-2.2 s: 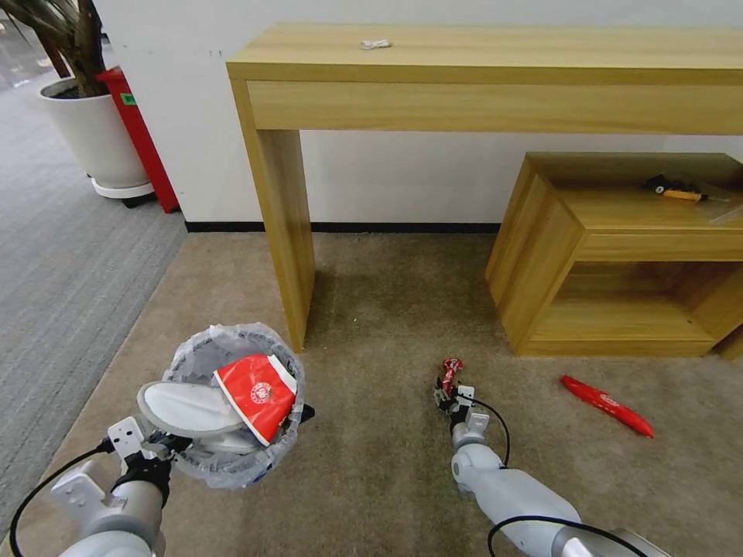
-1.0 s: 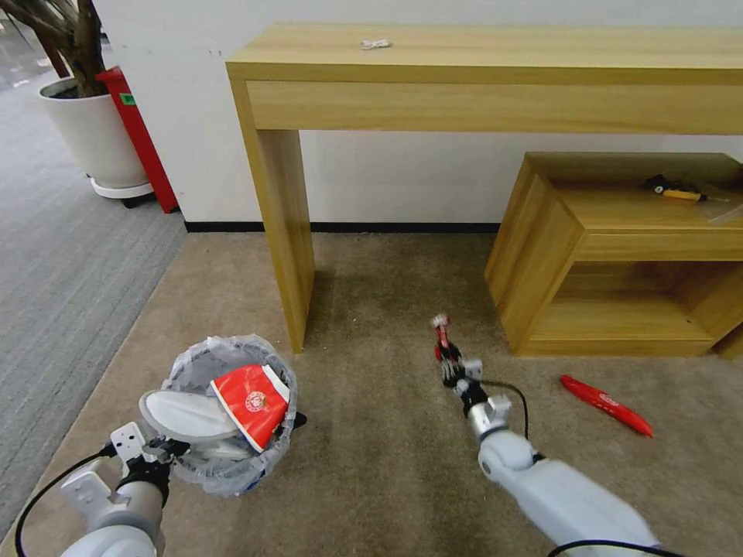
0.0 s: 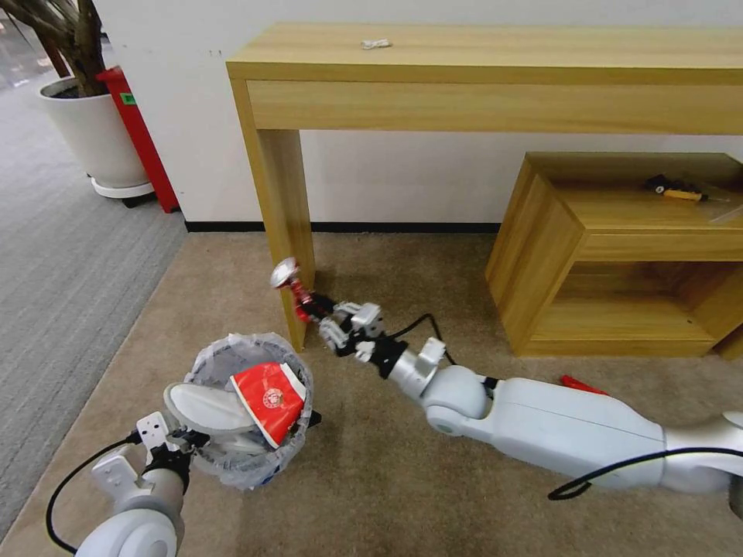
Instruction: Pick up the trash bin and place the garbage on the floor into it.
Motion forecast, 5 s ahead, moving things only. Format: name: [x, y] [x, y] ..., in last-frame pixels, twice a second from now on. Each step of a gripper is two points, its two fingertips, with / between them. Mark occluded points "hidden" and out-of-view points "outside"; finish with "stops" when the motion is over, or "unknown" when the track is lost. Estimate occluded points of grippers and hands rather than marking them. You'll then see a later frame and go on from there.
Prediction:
trash bin with plastic liner: [248, 411] [248, 407] [247, 404] [250, 407] [250, 411] [245, 406] [241, 402] [237, 397] [240, 397] [239, 396] [247, 397]
crushed red can: [294, 290] [246, 326] [229, 354] [245, 375] [244, 379] [239, 375] [235, 371] [230, 367] [234, 367] [232, 366] [240, 368]
long red wrapper: [607, 405] [607, 405] [607, 405] [607, 405] [607, 405] [607, 405] [607, 405] [607, 405] [607, 405] [606, 406] [582, 408]
flattened red paper cup: [271, 400] [272, 397] [269, 396] [274, 400] [274, 401] [271, 396] [267, 391] [264, 385] [266, 385] [265, 384] [272, 387]
white slipper: [216, 407] [217, 403] [211, 401] [219, 403] [218, 405] [212, 402] [207, 398] [201, 395] [206, 395] [203, 395] [211, 396]
robot's left gripper: [201, 411]/[201, 411] [203, 406]/[203, 406] [199, 404]/[199, 404] [202, 404]/[202, 404] [202, 410]/[202, 410] [199, 413]/[199, 413] [191, 410]/[191, 410] [187, 398]/[187, 398] [191, 399]/[191, 398] [189, 398]/[190, 398] [198, 400]/[198, 399]
robot's right gripper: [305, 298]/[300, 304] [260, 334]/[255, 341] [241, 360]/[236, 367] [266, 360]/[251, 383] [270, 313]/[239, 347] [368, 262]/[325, 279] [514, 298]/[468, 302] [584, 312]/[533, 308] [617, 318]/[562, 311] [618, 337]/[562, 330] [606, 349]/[554, 344]

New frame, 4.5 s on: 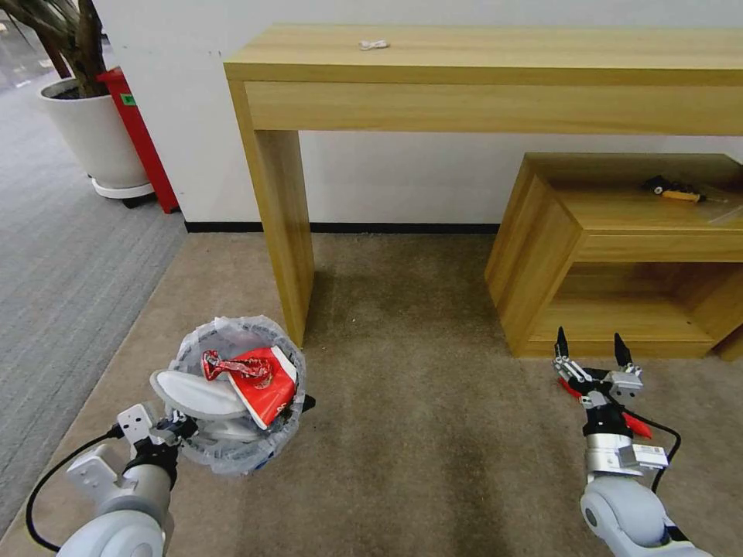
trash bin with plastic liner: [239, 396] [247, 397] [254, 399] [255, 401] [256, 401] [255, 399] [255, 398] [257, 400] stops
crushed red can: [232, 366] [240, 368] [249, 370] [250, 372] [251, 372] [251, 370] [251, 368] [252, 371] stops
long red wrapper: [606, 406] [582, 408] [553, 418] [538, 428] [536, 429] [536, 429] [535, 430] [526, 431] [509, 431] [492, 431] [493, 431]
flattened red paper cup: [265, 384] [272, 387] [279, 388] [280, 391] [282, 390] [281, 389] [280, 388] [281, 389] stops
white slipper: [203, 395] [211, 396] [220, 398] [221, 400] [222, 399] [223, 397] [223, 396] [224, 399] stops
robot's left gripper: [189, 398]/[190, 398] [198, 400]/[198, 399] [207, 401]/[207, 401] [208, 404]/[208, 404] [207, 403]/[207, 403] [213, 402]/[213, 402] [211, 400]/[212, 400] [210, 402]/[210, 402] [211, 404]/[211, 404] stops
robot's right gripper: [618, 337]/[562, 330] [606, 349]/[554, 344] [609, 359]/[562, 357] [606, 366]/[552, 363] [620, 393]/[566, 391] [616, 401]/[564, 401] [612, 387]/[559, 387] [612, 389]/[559, 389] [614, 395]/[561, 397] [576, 415]/[528, 425] [549, 424]/[509, 439]

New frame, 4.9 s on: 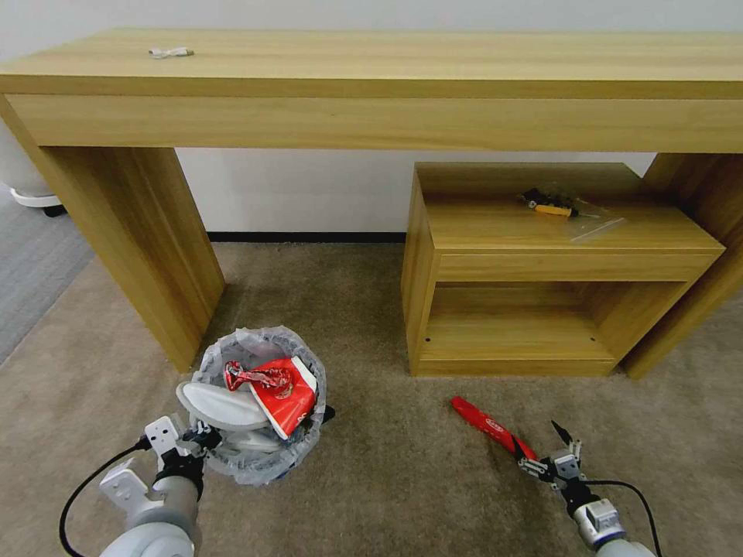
trash bin with plastic liner: [260, 405] [261, 399] [261, 393] [259, 392] [254, 393] [250, 398] [248, 405] [250, 407] [266, 397] [287, 381] [302, 383]
crushed red can: [254, 377] [255, 371] [255, 365] [252, 363] [247, 364] [244, 369] [242, 376] [246, 377] [262, 368] [284, 349] [301, 350]
long red wrapper: [493, 431] [493, 431] [493, 431] [493, 431] [492, 428] [478, 408] [456, 378] [426, 342] [370, 304] [326, 324] [306, 328]
flattened red paper cup: [284, 395] [285, 388] [286, 382] [285, 381] [280, 382] [276, 387] [273, 394] [275, 397] [289, 388] [309, 370] [325, 377]
white slipper: [226, 405] [226, 400] [226, 394] [223, 394] [217, 396] [214, 400] [212, 406] [217, 406] [234, 390] [258, 368] [276, 371]
robot's left gripper: [212, 409]/[212, 409] [212, 405]/[212, 405] [216, 397]/[216, 397] [212, 396]/[212, 396] [206, 398]/[206, 398] [200, 404]/[200, 404] [192, 416]/[192, 416] [203, 408]/[203, 408] [221, 395]/[221, 395] [240, 374]/[240, 374] [263, 374]/[263, 373]
robot's right gripper: [554, 424]/[514, 438] [534, 432]/[499, 446] [534, 437]/[502, 449] [528, 441]/[499, 454] [516, 447]/[501, 454] [512, 452]/[509, 454] [489, 424]/[486, 425] [443, 367]/[440, 369] [397, 330]/[395, 334] [362, 342]/[360, 345] [338, 350]/[336, 354]

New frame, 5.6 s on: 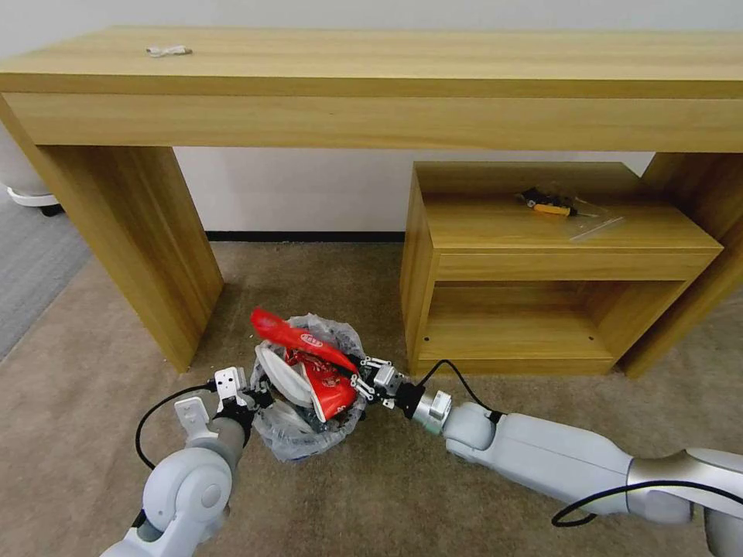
trash bin with plastic liner: [309, 388] [313, 391] [315, 393] [298, 390] [281, 386] [265, 382] [265, 384] [264, 383] [261, 377] [259, 371] [258, 371]
crushed red can: [308, 356] [312, 361] [313, 363] [297, 359] [281, 355] [265, 350] [263, 354] [261, 353] [256, 345] [252, 338] [252, 338]
long red wrapper: [302, 340] [306, 353] [306, 357] [289, 353] [271, 349] [253, 345] [252, 349] [248, 348] [241, 340] [234, 332] [234, 332]
flattened red paper cup: [330, 383] [336, 386] [337, 389] [320, 383] [303, 377] [287, 371] [285, 373] [283, 369] [279, 357] [275, 345] [275, 345]
white slipper: [286, 376] [289, 379] [288, 382] [271, 378] [253, 374] [236, 370] [236, 375] [235, 373] [234, 364] [232, 354] [233, 354]
robot's left gripper: [270, 376]/[270, 375] [275, 380]/[275, 380] [273, 385]/[273, 385] [253, 373]/[253, 373] [230, 374]/[230, 374] [223, 376]/[223, 376] [225, 387]/[226, 387] [226, 389]/[226, 389] [208, 382]/[230, 371] [182, 377]/[226, 356] [151, 357]/[198, 334]
robot's right gripper: [339, 356]/[333, 365] [347, 346]/[328, 378] [350, 339]/[326, 377] [350, 323]/[324, 361] [388, 298]/[358, 330] [446, 285]/[411, 310] [461, 298]/[429, 319] [458, 298]/[426, 318] [448, 307]/[422, 325] [445, 312]/[424, 326] [474, 283]/[442, 298]

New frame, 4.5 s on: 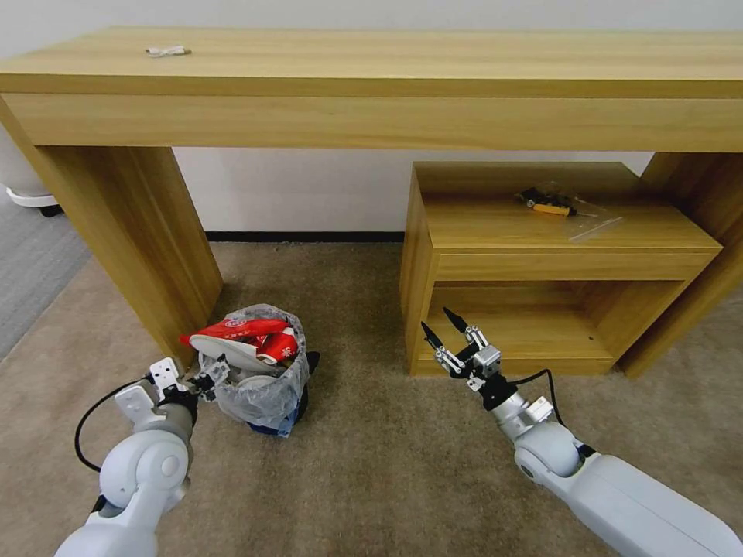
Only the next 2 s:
robot's left gripper: [182, 377]/[226, 356] [151, 357]/[198, 334] [146, 348]/[196, 328] [148, 349]/[201, 333] [151, 358]/[207, 343]
robot's right gripper: [445, 312]/[424, 326] [474, 283]/[442, 298] [518, 272]/[473, 275] [537, 301]/[488, 301] [524, 337]/[478, 341]

